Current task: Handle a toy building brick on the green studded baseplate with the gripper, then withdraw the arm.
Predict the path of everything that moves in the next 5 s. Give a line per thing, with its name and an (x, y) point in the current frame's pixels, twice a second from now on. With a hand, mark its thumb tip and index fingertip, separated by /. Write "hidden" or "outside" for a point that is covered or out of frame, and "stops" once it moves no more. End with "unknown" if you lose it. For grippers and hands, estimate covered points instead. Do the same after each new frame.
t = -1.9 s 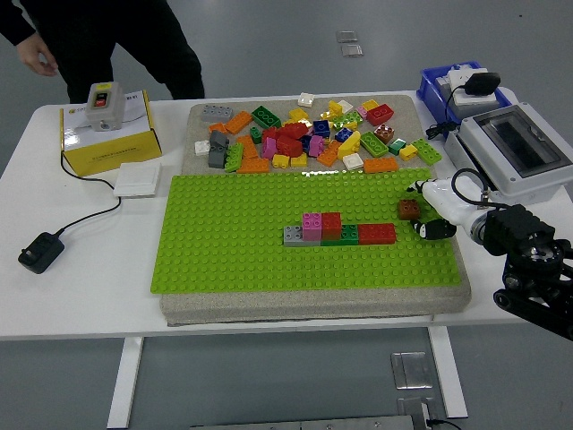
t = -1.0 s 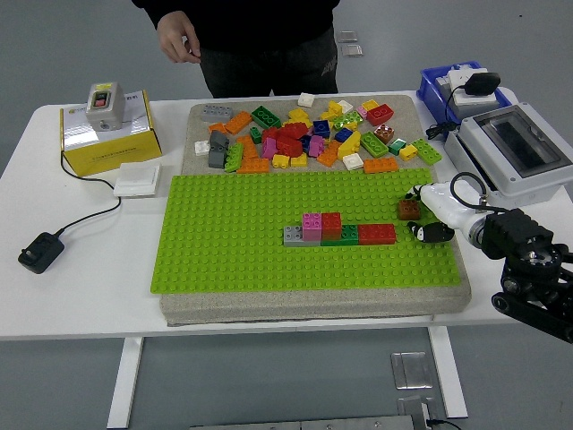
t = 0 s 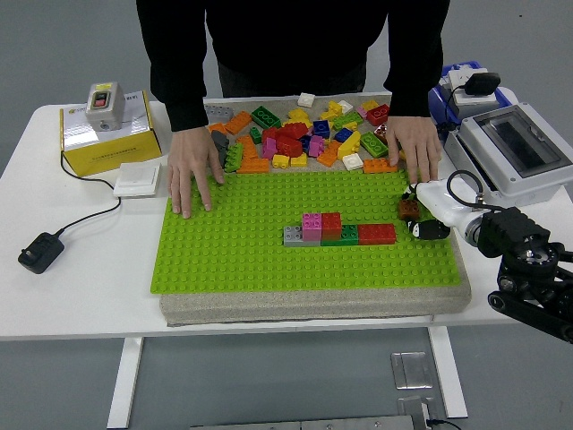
brown square toy brick: (409, 210) (409, 210) (410, 211) (410, 211) (409, 202) (372, 212) (355, 228) stops
white and black robot hand: (407, 220)/(403, 198) (407, 221)/(403, 199) (407, 221)/(403, 199) (406, 221)/(404, 199) (403, 210)/(404, 189) (367, 221)/(365, 200) (353, 237)/(347, 216) (350, 237)/(346, 220) stops

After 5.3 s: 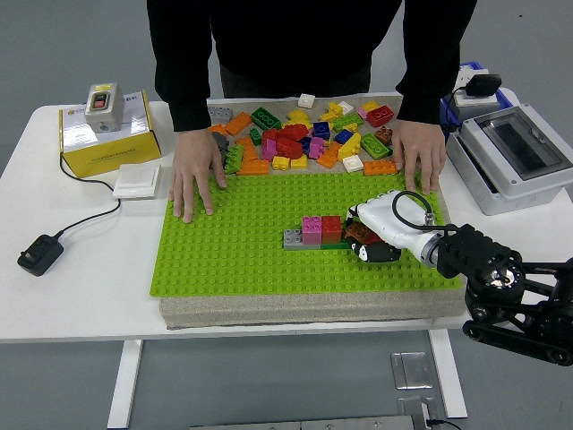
white and black robot hand: (349, 240)/(347, 223) (351, 240)/(348, 222) (355, 239)/(351, 221) (358, 236)/(351, 217) (360, 236)/(345, 213) (360, 236)/(345, 212) (359, 236)/(344, 211) (355, 236)/(340, 211) (357, 234)/(341, 208) (366, 225)/(352, 198) (374, 222)/(362, 196)

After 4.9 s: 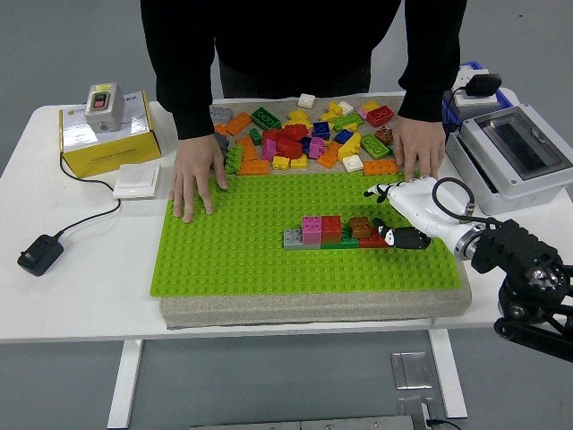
white and black robot hand: (375, 220)/(364, 194) (368, 230)/(356, 204) (368, 228)/(357, 202) (363, 229)/(351, 204) (361, 233)/(349, 207) (360, 233)/(348, 207) (360, 233)/(347, 206) (362, 228)/(350, 202) (360, 230)/(352, 217) (366, 233)/(359, 220) (361, 237)/(356, 224)

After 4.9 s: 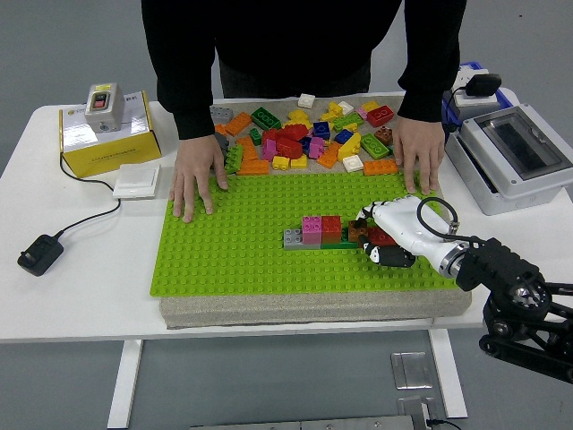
white and black robot hand: (361, 237)/(356, 224) (361, 234)/(355, 223) (362, 233)/(355, 222) (357, 237)/(350, 226) (358, 239)/(352, 227) (359, 239)/(353, 227) (356, 240)/(352, 227) (356, 241)/(351, 227) (356, 241)/(351, 228) (358, 234)/(353, 222) (376, 199)/(370, 191)
human hand on the left: (226, 189)/(210, 213) (226, 189)/(210, 213) (226, 189)/(210, 213) (226, 189)/(210, 213) (226, 189)/(210, 213) (226, 189)/(210, 213) (226, 189)/(210, 213) (226, 188)/(210, 212) (227, 185)/(210, 211) (225, 177)/(210, 204) (206, 141)/(193, 160)
human hand on the right: (399, 165)/(411, 193) (399, 165)/(411, 193) (399, 165)/(411, 193) (399, 165)/(411, 193) (399, 165)/(411, 193) (399, 165)/(411, 193) (399, 165)/(411, 193) (398, 164)/(411, 191) (396, 164)/(411, 191) (394, 163)/(410, 188) (393, 160)/(406, 176)

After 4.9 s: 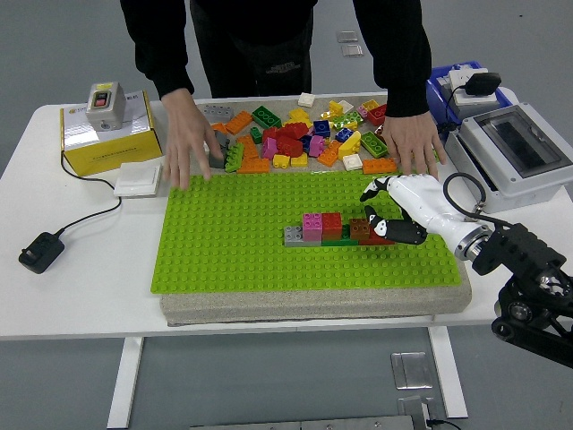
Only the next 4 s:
white and black robot hand: (367, 208)/(361, 200) (412, 164)/(405, 156) (466, 115)/(457, 102) (507, 106)/(496, 88) (548, 99)/(532, 75) (557, 83)/(529, 82) (561, 84)/(526, 86) (568, 74)/(527, 78) (571, 68)/(527, 73)
human hand on the left: (221, 159)/(208, 179) (144, 73)/(135, 84) outside outside outside outside outside outside outside

